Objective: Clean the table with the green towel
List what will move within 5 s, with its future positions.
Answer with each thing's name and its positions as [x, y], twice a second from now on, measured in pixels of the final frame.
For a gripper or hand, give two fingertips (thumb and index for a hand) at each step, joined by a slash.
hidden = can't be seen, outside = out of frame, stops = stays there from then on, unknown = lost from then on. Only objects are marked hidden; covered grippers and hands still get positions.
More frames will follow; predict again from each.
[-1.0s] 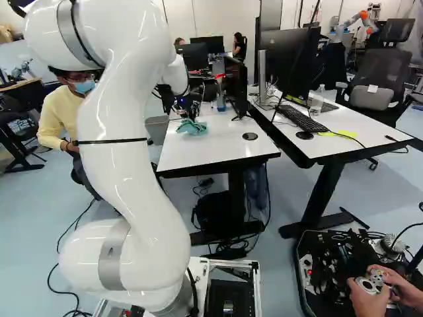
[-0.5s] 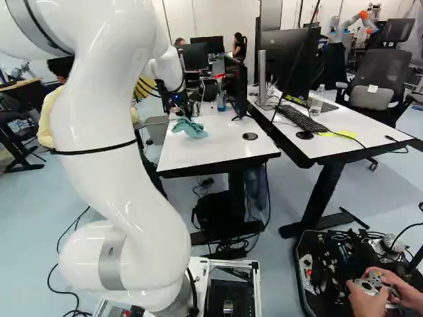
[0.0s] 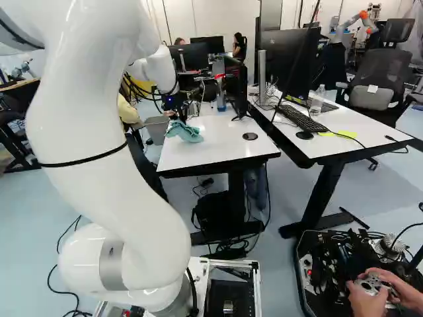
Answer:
green towel: [184, 131] [180, 133] [183, 131] [185, 129] [190, 127] [200, 126] [209, 126] [220, 126] [230, 126] [241, 125] [241, 132]
hand on the left: [384, 288]/[348, 281] [384, 288]/[347, 281] [385, 286]/[348, 281] [385, 285]/[348, 280] [386, 283]/[349, 279] [387, 283]/[350, 279] [387, 284]/[349, 279] [387, 283]/[349, 279] [384, 281]/[349, 278] [381, 280]/[350, 278] [378, 277]/[351, 276]
hand on the right: [379, 277]/[360, 275] [379, 277]/[360, 275] [380, 276]/[361, 275] [381, 276]/[362, 274] [382, 276]/[363, 274] [384, 277]/[363, 274] [383, 277]/[363, 274] [383, 277]/[363, 274] [385, 274]/[363, 273] [386, 271]/[364, 272] [385, 270]/[365, 270]
robot's right gripper: [184, 127]/[187, 127] [179, 127]/[182, 127] [177, 125]/[180, 125] [180, 123]/[183, 123] [189, 121]/[192, 121] [199, 119]/[202, 119] [209, 118]/[212, 118] [219, 118]/[222, 118] [231, 117]/[234, 117] [241, 117]/[244, 117] [236, 116]/[251, 117]

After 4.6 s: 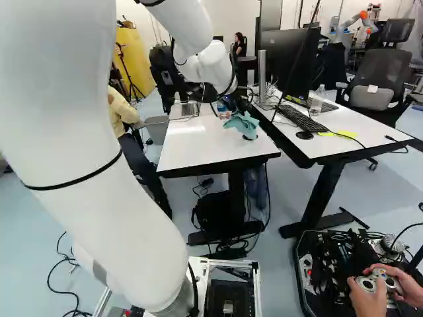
green towel: [243, 125] [240, 134] [239, 141] stops
white game controller: [377, 283] [379, 283] [380, 283] [384, 283] [387, 284] [384, 289] [380, 287] [375, 284] [376, 283] [382, 281] [382, 282]
hand on the left: [380, 279]/[350, 277] [377, 276]/[351, 276] [378, 276]/[355, 278] [392, 287]/[369, 293] [396, 296]/[375, 304] [361, 297]/[347, 297] [355, 282]/[340, 278] [359, 269]/[344, 271] [356, 266]/[346, 274] [360, 264]/[351, 272] [360, 264]/[351, 273]
hand on the right: [387, 270]/[364, 271] [385, 270]/[366, 269] [385, 269]/[367, 267] [392, 267]/[370, 266] [396, 267]/[372, 266] [391, 274]/[371, 269] [384, 273]/[366, 268] [376, 271]/[363, 268] [375, 268]/[363, 269] [382, 266]/[368, 267] [384, 271]/[370, 267]
robot's right gripper: [242, 117]/[245, 117] [235, 116]/[252, 117] [229, 114]/[257, 116] [228, 115]/[255, 117] [223, 118]/[249, 119] [214, 122]/[241, 124] [203, 129]/[230, 130] [193, 136]/[221, 137] [187, 141]/[215, 142] [183, 145]/[212, 145] [183, 145]/[212, 145]

